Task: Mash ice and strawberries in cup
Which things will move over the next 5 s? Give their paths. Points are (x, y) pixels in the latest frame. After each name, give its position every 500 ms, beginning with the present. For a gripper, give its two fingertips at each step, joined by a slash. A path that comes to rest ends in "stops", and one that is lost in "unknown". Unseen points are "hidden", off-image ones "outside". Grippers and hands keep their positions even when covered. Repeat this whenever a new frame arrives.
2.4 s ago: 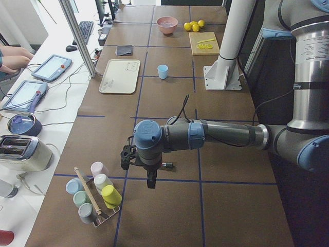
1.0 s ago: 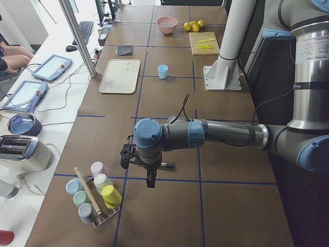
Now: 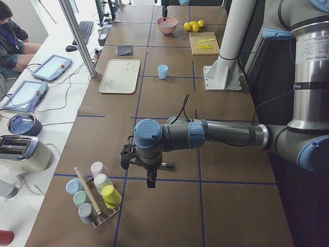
robot's right gripper: (165, 22)/(164, 19) (167, 26)/(166, 22) (167, 27)/(166, 23) (167, 27)/(167, 24) (167, 28)/(167, 25) (168, 28)/(167, 26) (165, 26)/(165, 24) (160, 30)/(160, 29) (161, 50)/(161, 48) (164, 62)/(164, 61) (164, 65)/(164, 63)

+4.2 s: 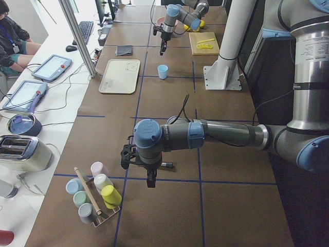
robot's right gripper: (162, 56)/(162, 54) (164, 64)/(164, 62) (164, 65)/(164, 62) (163, 65)/(164, 58) (158, 53)/(159, 47) (161, 33)/(159, 27) (168, 23)/(166, 18) (171, 24)/(168, 18) (171, 25)/(169, 20) (171, 25)/(170, 21) (171, 25)/(170, 23)

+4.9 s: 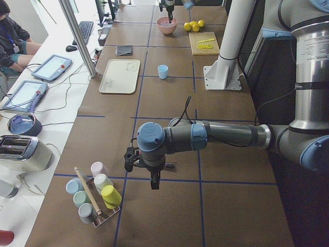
robot's right gripper: (171, 25)/(170, 23) (170, 23)/(169, 21) (164, 32)/(163, 31) (162, 49)/(162, 48) (162, 61)/(163, 60) (164, 64)/(164, 62) (162, 64)/(163, 58) (158, 48)/(158, 42) (161, 25)/(159, 20) (167, 20)/(165, 15) (166, 24)/(165, 19)

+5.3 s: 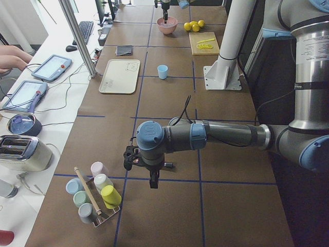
robot's right gripper: (166, 25)/(165, 21) (166, 26)/(165, 21) (167, 26)/(166, 23) (166, 25)/(165, 23) (160, 23)/(160, 21) (157, 39)/(157, 37) (159, 55)/(159, 53) (163, 66)/(163, 65) (164, 68)/(165, 65) (160, 66)/(162, 60) (151, 48)/(152, 42)

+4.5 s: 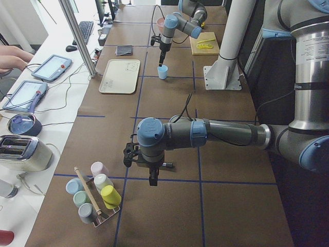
robot's left gripper: (155, 181)/(157, 161) (154, 179)/(157, 160) (146, 174)/(150, 155) (138, 172)/(145, 154) (137, 170)/(145, 152) (145, 153)/(149, 137) (155, 144)/(157, 131) (159, 143)/(160, 131) (158, 144)/(160, 132) (160, 145)/(162, 133) (162, 144)/(163, 135)
robot's right gripper: (161, 66)/(162, 60) (151, 48)/(152, 43) (148, 27)/(147, 21) (160, 8)/(158, 3) (172, 1)/outside stops

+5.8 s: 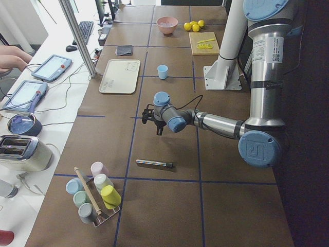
red strawberry: (159, 133) (154, 105) (152, 81) (159, 65) hidden hidden hidden hidden hidden hidden hidden
robot's left gripper: (160, 135)/(161, 131) (151, 111)/(152, 107) (153, 82)/(154, 79) (161, 67)/(161, 64) (163, 65)/(163, 62) (164, 67)/(163, 60) (158, 83)/(160, 74) (141, 113)/(148, 102) (141, 138)/(148, 124) (136, 155)/(140, 140) (140, 165)/(143, 151)

